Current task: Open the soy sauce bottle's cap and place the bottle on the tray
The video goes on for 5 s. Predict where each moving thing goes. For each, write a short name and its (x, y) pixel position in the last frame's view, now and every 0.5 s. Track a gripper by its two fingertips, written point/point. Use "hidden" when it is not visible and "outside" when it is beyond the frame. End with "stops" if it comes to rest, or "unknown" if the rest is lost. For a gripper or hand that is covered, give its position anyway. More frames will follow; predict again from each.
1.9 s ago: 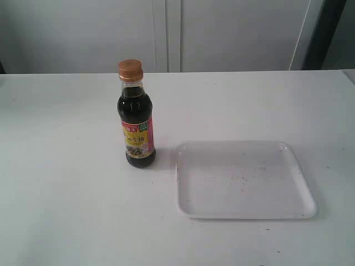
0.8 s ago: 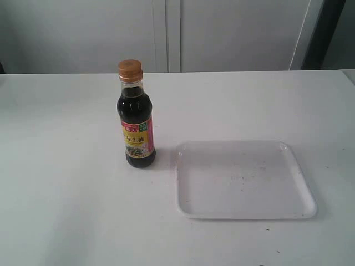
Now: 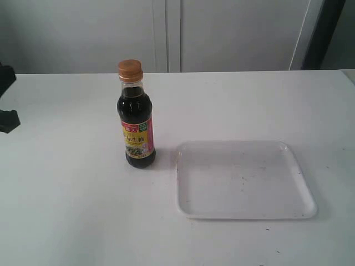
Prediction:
robot's left gripper: (10, 66)/(12, 67) (55, 80)/(57, 80) (75, 89)/(87, 98) (81, 96)/(108, 120) (87, 90)/(115, 112) (108, 83)/(134, 105) (126, 88)/(150, 107) (140, 94)/(163, 112) (141, 101)/(163, 119) (147, 103)/(164, 121) (148, 104)/(164, 122)

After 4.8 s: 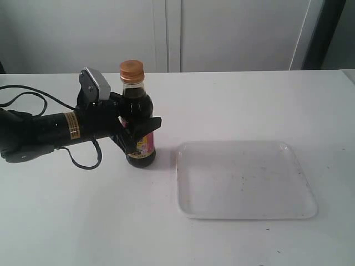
robot's right gripper: outside outside outside outside outside outside outside outside (265, 46)/(265, 46) (221, 71)/(221, 71) (221, 92)/(221, 92)

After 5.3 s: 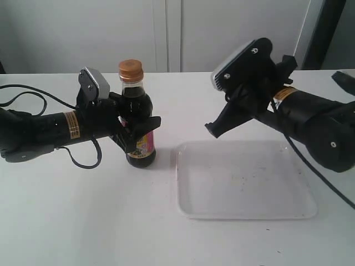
robot's right gripper: (217, 86)/(217, 86) (203, 75)/(203, 75) (176, 85)/(176, 85) (177, 79)/(177, 79) (169, 67)/(169, 67) (164, 69)/(164, 69) (148, 67)/(148, 67) (143, 65)/(143, 65) (105, 24)/(105, 24) (145, 24)/(145, 24) (175, 11)/(175, 11)

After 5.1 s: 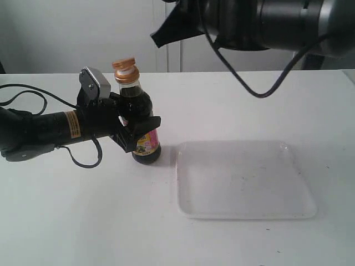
dark soy sauce bottle with orange flip cap: (138, 114) (138, 114) (138, 114) (138, 114) (137, 113) (138, 109) (145, 97) (173, 92) (198, 92) (214, 96) (225, 106)
robot's left gripper: (146, 104)/(163, 120) (146, 104)/(163, 120) (146, 104)/(163, 120) (146, 104)/(163, 120) (146, 104)/(163, 120) (143, 102)/(161, 118) (138, 86)/(158, 100) (192, 84)/(214, 105) (202, 84)/(226, 103) (218, 86)/(242, 104) (232, 91)/(256, 108)
robot's right gripper: (184, 9)/(184, 9) (179, 16)/(179, 16) (193, 91)/(193, 91) (250, 104)/(250, 104) (297, 108)/(297, 108) (298, 112)/(298, 112) (294, 106)/(294, 106) (305, 104)/(305, 104) (319, 102)/(319, 102) (315, 97)/(315, 97) (314, 94)/(314, 94)

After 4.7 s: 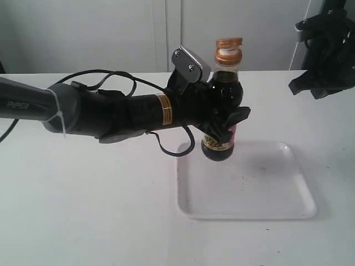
dark soy sauce bottle with orange flip cap: (224, 101) (225, 109) (233, 117) (237, 121) stops
robot's left gripper: (229, 90)/(253, 108) (231, 99)/(255, 116) (237, 103)/(261, 121) (243, 110)/(267, 129) (244, 111)/(267, 130) (247, 99)/(278, 124) (242, 92)/(274, 116) (247, 69)/(282, 93) (250, 60)/(286, 84) (253, 37)/(292, 59) (253, 19)/(285, 36)

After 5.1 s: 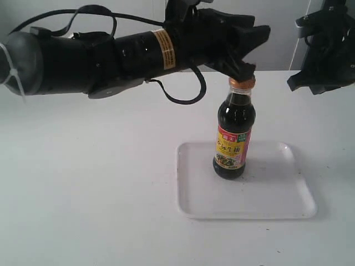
robot's left gripper: (255, 20)/(273, 29) (220, 17)/(222, 18) (142, 26)/(144, 27) (72, 52)/(74, 54) (29, 96)/(31, 98) outside outside outside outside outside outside
robot's right gripper: (313, 92)/(313, 92) (313, 94)/(314, 94) (320, 103)/(320, 103) (334, 90)/(334, 90) (343, 90)/(343, 90) (353, 76)/(353, 76) outside outside outside stops

